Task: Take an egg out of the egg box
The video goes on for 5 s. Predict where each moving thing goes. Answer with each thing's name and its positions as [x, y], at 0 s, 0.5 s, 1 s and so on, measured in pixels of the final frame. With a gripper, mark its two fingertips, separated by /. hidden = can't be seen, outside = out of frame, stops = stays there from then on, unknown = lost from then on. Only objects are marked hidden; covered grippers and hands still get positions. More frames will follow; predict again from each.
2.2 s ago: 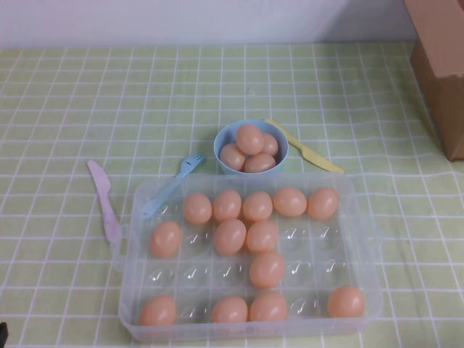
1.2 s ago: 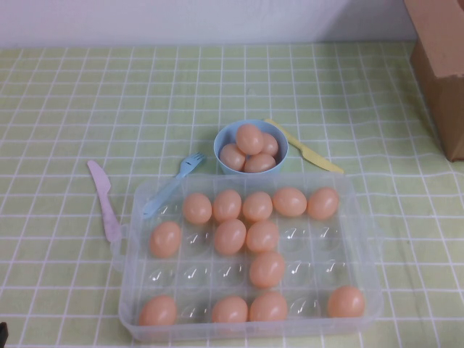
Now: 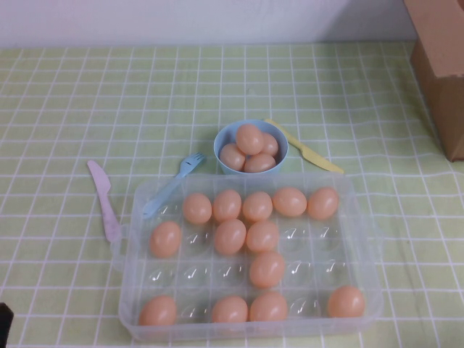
brown egg: [165, 239] [165, 239] [165, 239] [165, 239] [165, 239] [165, 239] [165, 239] [165, 239] [165, 239] [172, 221] [205, 147]
robot's left gripper: [4, 317]/[4, 317] outside [28, 298]/[28, 298] [55, 236]/[55, 236] [167, 191]/[167, 191] [169, 206]/[197, 227] [164, 213]/[196, 231] [153, 219]/[185, 237] [153, 225]/[183, 242] [158, 226]/[178, 237] [198, 121]/[220, 132]

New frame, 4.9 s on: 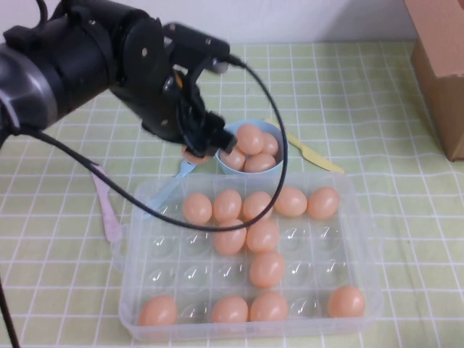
brown egg: [197, 149] [236, 142] [244, 150] stops
brown egg: [249, 139] [249, 139] [253, 134] [253, 135] [253, 135] [251, 133] [245, 126] stops
robot's left gripper: [186, 139]/[208, 150] [222, 129]/[242, 139] [228, 137]/[248, 145] [224, 135]/[250, 146] [223, 116]/[250, 128] [218, 96]/[238, 107] [151, 126]/[151, 126] [63, 247]/[63, 247] [31, 286]/[31, 286] outside outside

